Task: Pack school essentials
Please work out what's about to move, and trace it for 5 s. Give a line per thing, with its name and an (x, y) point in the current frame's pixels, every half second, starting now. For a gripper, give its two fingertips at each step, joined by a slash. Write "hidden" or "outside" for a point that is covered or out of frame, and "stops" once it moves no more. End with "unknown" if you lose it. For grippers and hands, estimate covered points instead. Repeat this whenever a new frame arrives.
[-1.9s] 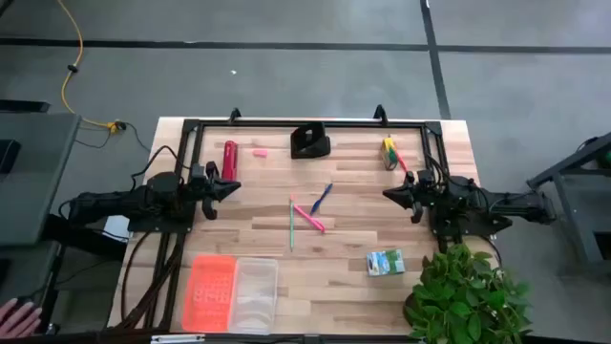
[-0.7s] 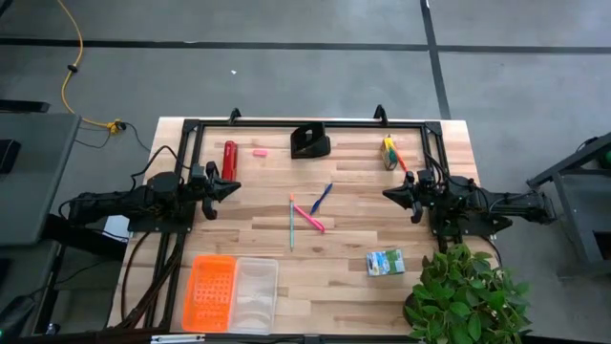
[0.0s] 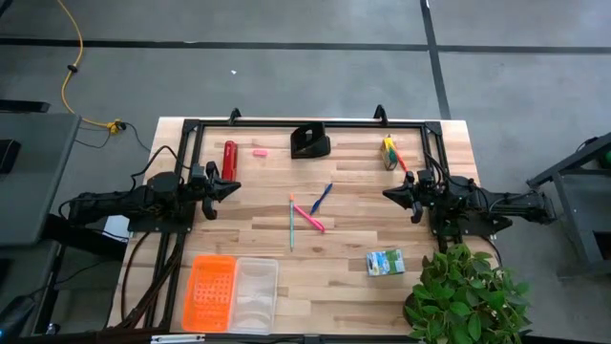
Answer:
robot's left gripper: (241, 186)/(241, 186) (241, 186)/(241, 186) (241, 186)/(241, 186) (241, 186)/(241, 186) (241, 186)/(241, 186) (240, 183)/(240, 183) (233, 156)/(233, 156) (234, 145)/(234, 146) stops
robot's right gripper: (382, 193)/(382, 193) (382, 193)/(382, 193) (382, 193)/(382, 193) (394, 165)/(394, 165) (410, 141)/(410, 141) (383, 159)/(383, 159) (386, 153)/(386, 153) (384, 150)/(384, 150) (375, 146)/(387, 142) (382, 152)/(399, 149) (383, 153)/(399, 151)

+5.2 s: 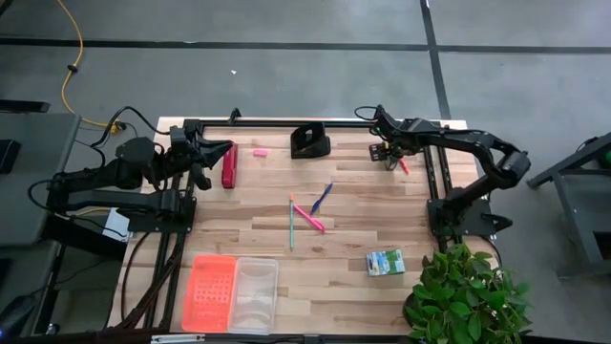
yellow crayon box: (389, 154) (389, 154) (389, 154) (389, 154) (383, 145) (372, 134) (339, 132) (312, 152) (305, 157) (299, 161) (298, 165)
robot's left gripper: (233, 143)/(234, 144) (233, 143)/(233, 144) (233, 141)/(233, 142) (233, 141)/(233, 142) (233, 141)/(233, 142) (235, 142)/(235, 143) (261, 150)/(262, 155) (275, 156)/(274, 165) (286, 162)/(286, 172) stops
robot's right gripper: (385, 156)/(400, 153) (385, 157)/(397, 155) (387, 157)/(395, 155) (387, 157)/(395, 156) (388, 157)/(394, 156) (373, 133)/(377, 132) (343, 141)/(345, 138) (314, 162)/(314, 157) (308, 167)/(308, 162) (302, 171)/(302, 166) (303, 174)/(302, 169)

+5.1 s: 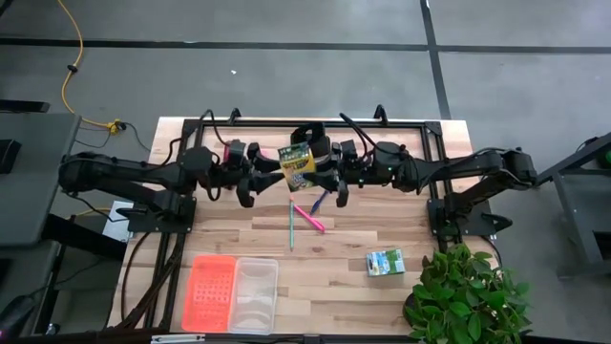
yellow crayon box: (298, 166) (298, 165) (298, 164) (298, 164) (298, 164) (298, 164) (290, 166) (268, 215) (253, 265) (254, 280) (261, 283)
robot's left gripper: (287, 167)/(286, 177) (288, 172)/(285, 182) (299, 169)/(299, 180) (294, 164)/(294, 176) (297, 167)/(297, 177) (297, 171)/(297, 176) (292, 168)/(292, 173) (258, 226)/(256, 229) (240, 273)/(241, 275) (248, 297)/(250, 298) (254, 290)/(257, 292)
robot's right gripper: (303, 174)/(302, 169) (303, 172)/(303, 168) (302, 171)/(303, 166) (302, 171)/(303, 166) (303, 172)/(303, 167) (303, 172)/(303, 167) (315, 161)/(316, 153) (340, 149)/(342, 139) (341, 149)/(344, 140) (342, 157)/(346, 147) (342, 154)/(346, 145)

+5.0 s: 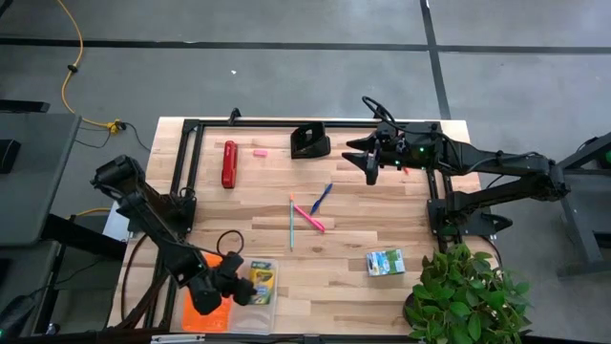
robot's left gripper: (254, 290)/(257, 292) (254, 289)/(257, 290) (254, 287)/(259, 289) (250, 286)/(257, 291) (246, 280)/(252, 287) (242, 300)/(244, 304) (245, 282)/(245, 282) (242, 278)/(242, 278) (244, 287)/(244, 287) (249, 283)/(249, 283) (239, 276)/(239, 276)

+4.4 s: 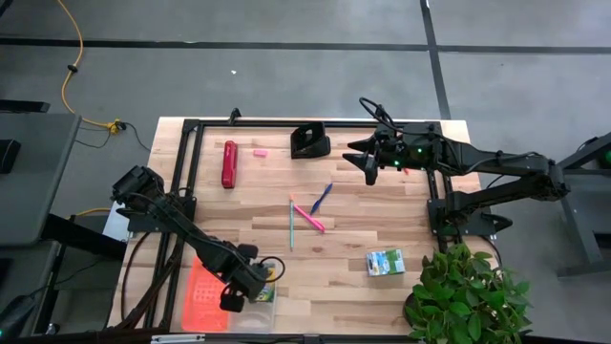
robot's left gripper: (248, 285)/(248, 285) (243, 280)/(243, 280) (261, 244)/(261, 244) (268, 203)/(268, 203) (267, 181)/(267, 183) (254, 173)/(254, 178) (255, 169)/(255, 170) stops
robot's right gripper: (343, 155)/(348, 146) (343, 155)/(348, 146) (343, 155)/(348, 146) (343, 157)/(347, 147) (340, 173)/(342, 162) (334, 176)/(335, 163) (330, 178)/(332, 165) (338, 192)/(341, 184) (373, 251)/(374, 242) (367, 258)/(370, 249) (367, 260)/(369, 252)

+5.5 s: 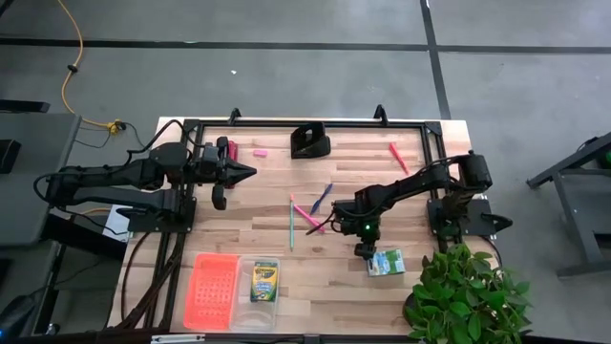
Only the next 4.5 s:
blue and green drink carton: (386, 263) (388, 264) (388, 264) (388, 264) (387, 263) (384, 262) (380, 261) (352, 251) (352, 236) (359, 229)
robot's right gripper: (367, 262)/(370, 253) (369, 264)/(371, 255) (370, 264)/(372, 255) (370, 264)/(372, 256) (370, 260)/(371, 258) (370, 260)/(370, 260) (360, 257)/(360, 257) (334, 239)/(334, 239) (342, 218)/(342, 218) (357, 208)/(357, 208)

